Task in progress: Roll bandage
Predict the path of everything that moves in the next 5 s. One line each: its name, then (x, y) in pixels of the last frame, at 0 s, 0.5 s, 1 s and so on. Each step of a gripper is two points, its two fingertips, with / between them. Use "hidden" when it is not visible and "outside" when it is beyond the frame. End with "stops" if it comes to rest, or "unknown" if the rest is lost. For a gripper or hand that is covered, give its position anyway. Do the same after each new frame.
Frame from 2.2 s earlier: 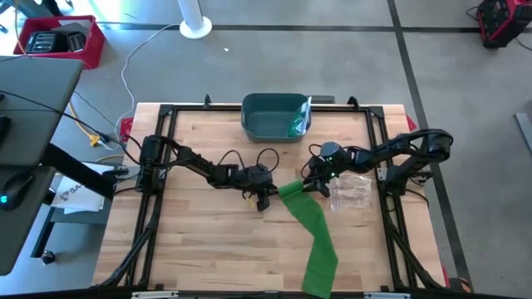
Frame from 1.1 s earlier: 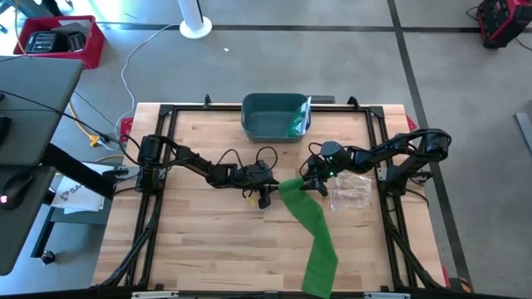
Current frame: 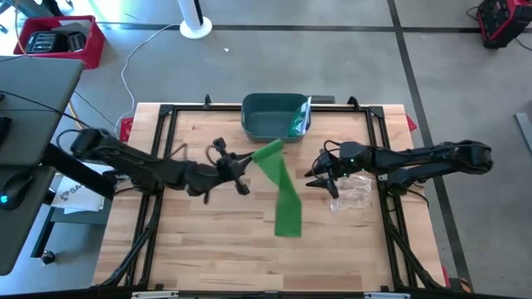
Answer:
green bandage: (283, 185) (287, 173) (291, 174) (279, 174) (267, 172) (260, 169) (257, 168) (262, 171) (267, 174) (276, 174) (291, 169)
robot's left gripper: (255, 153)/(255, 154) (272, 152)/(272, 153) (264, 163)/(264, 163) (253, 142)/(253, 143) (233, 133)/(233, 133) (223, 127)/(223, 127) (225, 128)/(225, 128) (225, 128)/(225, 129) (225, 129)/(225, 130) (231, 148)/(231, 148) (241, 161)/(241, 162)
robot's right gripper: (305, 185)/(304, 177) (306, 182)/(305, 174) (311, 185)/(310, 177) (312, 184)/(311, 176) (312, 186)/(311, 177) (296, 205)/(292, 196) (291, 211)/(284, 205) (288, 209)/(284, 206) (298, 203)/(298, 203) (328, 206)/(328, 206) (341, 183)/(341, 183)

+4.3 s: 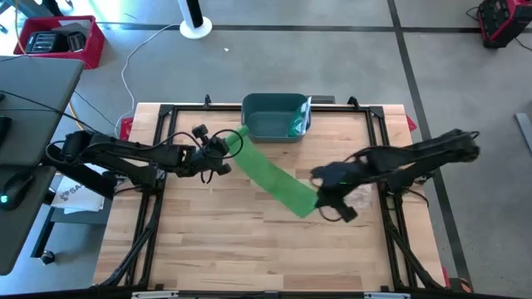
green bandage: (270, 175) (285, 171) (301, 167) (309, 172) (313, 184) (298, 184) (322, 173) (338, 149) (353, 124) (334, 125) (343, 173)
robot's left gripper: (226, 139)/(226, 139) (235, 155)/(235, 155) (251, 176)/(251, 176) (261, 181)/(261, 181) (261, 165)/(261, 165) (239, 147)/(239, 147) (268, 172)/(268, 172) (280, 175)/(280, 175) (287, 195)/(287, 195) (299, 175)/(299, 175) (294, 149)/(294, 149)
robot's right gripper: (315, 207)/(315, 207) (339, 192)/(339, 192) (347, 158)/(347, 158) (346, 154)/(346, 154) (369, 206)/(369, 206) (360, 238)/(360, 238) (380, 172)/(380, 172) (397, 115)/(397, 115) (419, 30)/(419, 30) (366, 58)/(366, 58) (401, 204)/(401, 204)

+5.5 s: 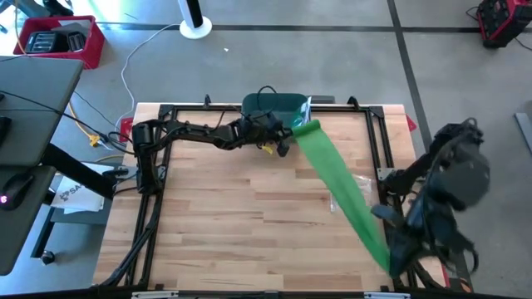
green bandage: (343, 189) (336, 164) (358, 128) (349, 162) (337, 178) (317, 173) (298, 180) (284, 183) (277, 182) (279, 188) (280, 190)
robot's left gripper: (294, 132)/(294, 132) (300, 157)/(300, 157) (315, 194)/(315, 194) (318, 218)/(317, 218) (313, 207)/(313, 207) (301, 165)/(301, 165) (274, 160)/(274, 160) (258, 166)/(258, 166) (259, 172)/(259, 172) (265, 180)/(265, 180) (265, 180)/(265, 180)
robot's right gripper: (398, 275)/(398, 275) (376, 176)/(376, 176) (398, 29)/(398, 29) (375, 72)/(375, 72) (352, 118)/(352, 118) (327, 162)/(327, 162) (318, 198)/(318, 198) (327, 192)/(327, 189) (310, 200)/(306, 190) (300, 200)/(298, 189) (296, 193)/(296, 182)

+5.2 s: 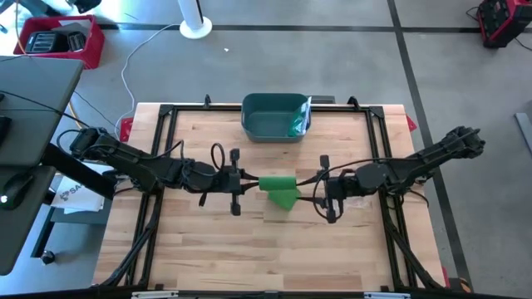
green bandage: (280, 190) (279, 191) (278, 192) (283, 185) (300, 187) (300, 190) (302, 188) (301, 187) (298, 187) (294, 182) (286, 204)
robot's left gripper: (265, 180)/(265, 180) (265, 182)/(265, 182) (259, 172)/(260, 176) (255, 179)/(255, 186) (280, 179)/(281, 186) (284, 176)/(284, 186) (292, 180)/(293, 191) (295, 177)/(296, 187) (297, 174)/(298, 181) (290, 178)/(290, 179) (275, 213)/(275, 213)
robot's right gripper: (297, 197)/(296, 186) (287, 195)/(286, 184) (287, 191)/(287, 190) (293, 181)/(293, 181) (314, 180)/(314, 180) (321, 186)/(321, 186) (323, 183)/(323, 183) (322, 183)/(322, 182) (319, 180)/(319, 180) (318, 178)/(317, 170) (321, 182)/(320, 169)

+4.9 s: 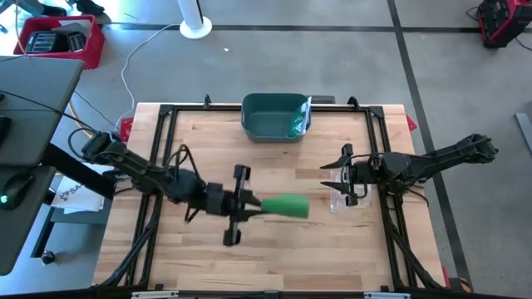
green bandage: (287, 206) (282, 196) (268, 179) (264, 179) (263, 178) (274, 174) (281, 167) (287, 159) (281, 168) (273, 181) (278, 186)
robot's left gripper: (273, 210)/(273, 210) (279, 165)/(279, 166) (254, 146)/(255, 146) (244, 145)/(244, 146) (244, 147)/(245, 147) (240, 144)/(241, 144) (248, 155)/(248, 155) (258, 173)/(258, 173) (262, 199)/(262, 199) (253, 200)/(253, 201) (245, 179)/(245, 179)
robot's right gripper: (320, 182)/(320, 169) (319, 184)/(318, 171) (303, 201)/(300, 190) (277, 201)/(271, 192) (271, 192)/(268, 188) (297, 197)/(297, 197) (305, 198)/(305, 198) (312, 139)/(312, 139) (290, 135)/(290, 135) (282, 164)/(282, 164) (308, 203)/(308, 203)

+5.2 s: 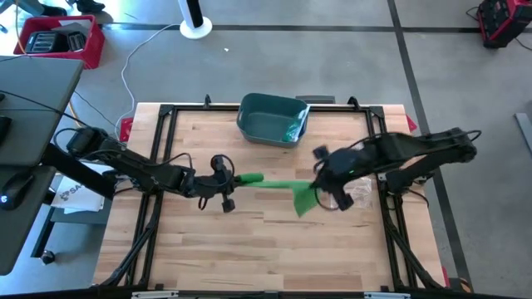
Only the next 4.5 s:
green bandage: (282, 188) (285, 173) (280, 180) (289, 189) (283, 185) (277, 190) (268, 205) (264, 215) (258, 216) (254, 233)
robot's left gripper: (245, 180)/(245, 181) (253, 195)/(253, 195) (255, 177)/(255, 177) (254, 159)/(254, 159) (255, 163)/(255, 163) (256, 200)/(256, 201) (246, 230)/(246, 231) (241, 230)/(241, 230) (242, 234)/(242, 234) (246, 227)/(246, 228)
robot's right gripper: (311, 188)/(311, 188) (308, 138)/(308, 138) (317, 183)/(317, 183) (326, 222)/(326, 222) (315, 209)/(315, 209) (296, 164)/(296, 164) (284, 180)/(284, 180) (283, 192)/(283, 192) (270, 176)/(270, 176) (278, 163)/(278, 155)

